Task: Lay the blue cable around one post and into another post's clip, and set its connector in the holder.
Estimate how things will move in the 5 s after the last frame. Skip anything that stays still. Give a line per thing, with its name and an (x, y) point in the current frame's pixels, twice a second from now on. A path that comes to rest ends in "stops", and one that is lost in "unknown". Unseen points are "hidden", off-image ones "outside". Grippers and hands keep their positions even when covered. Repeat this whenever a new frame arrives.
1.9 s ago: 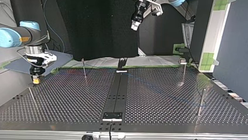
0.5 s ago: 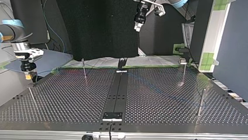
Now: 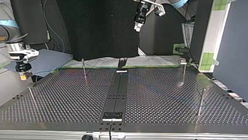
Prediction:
robot's right gripper: (26, 76) (28, 78) (30, 80) (31, 82) stops

